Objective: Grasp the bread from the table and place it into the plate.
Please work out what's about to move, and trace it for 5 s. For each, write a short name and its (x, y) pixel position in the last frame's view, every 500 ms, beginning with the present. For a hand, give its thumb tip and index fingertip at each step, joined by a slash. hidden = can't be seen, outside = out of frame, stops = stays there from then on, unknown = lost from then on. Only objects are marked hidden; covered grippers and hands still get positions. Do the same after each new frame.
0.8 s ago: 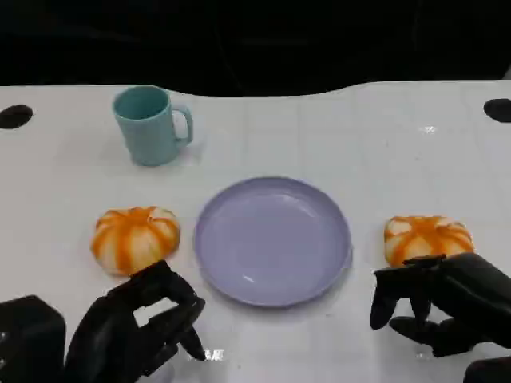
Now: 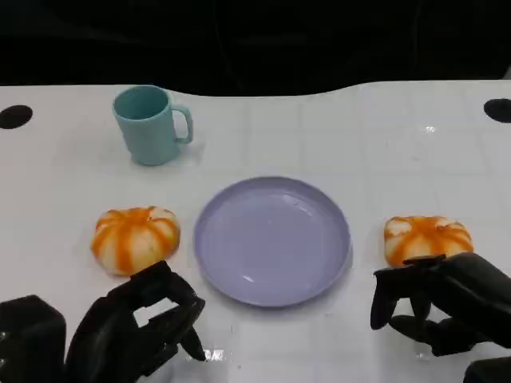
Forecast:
right robot hand: (390, 322)/(376, 327) (390, 320)/(376, 326) (390, 319)/(376, 326) (390, 306)/(365, 295) (392, 296)/(359, 266) (409, 297)/(370, 246) (426, 298)/(381, 225) (437, 296)/(388, 215) (437, 286)/(387, 218) (434, 272)/(385, 219) (426, 255)/(380, 218)

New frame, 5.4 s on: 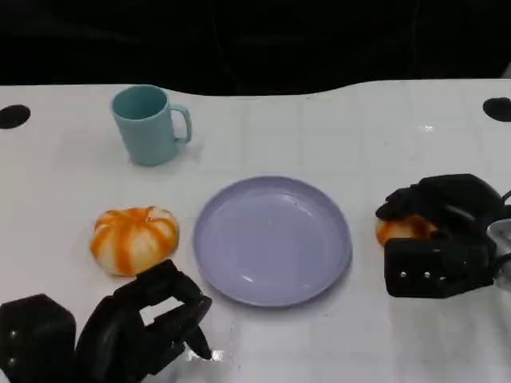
orange-striped bread bun: (418, 237) (419, 216) (396, 187) (352, 176) (302, 188) (293, 207) (272, 221) (262, 231) stops
right robot hand: (422, 247)/(378, 215) (409, 237)/(385, 204) (381, 221)/(367, 183) (343, 216)/(327, 179) (299, 228)/(277, 194) (289, 244)/(264, 207) (275, 247)/(240, 194) (277, 235)/(245, 171) (319, 256)/(286, 208) (360, 277)/(328, 245) (383, 297)/(356, 280)

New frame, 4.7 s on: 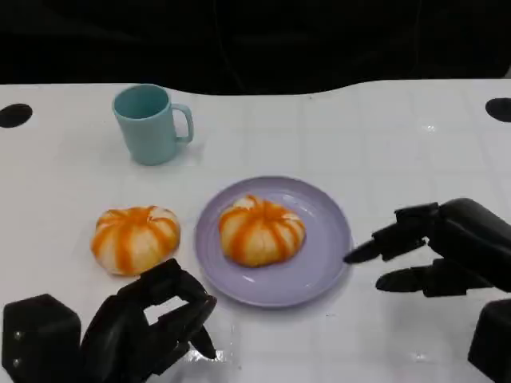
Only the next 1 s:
right robot hand: (377, 285)/(345, 260) (387, 304)/(364, 293) (398, 324)/(383, 327)

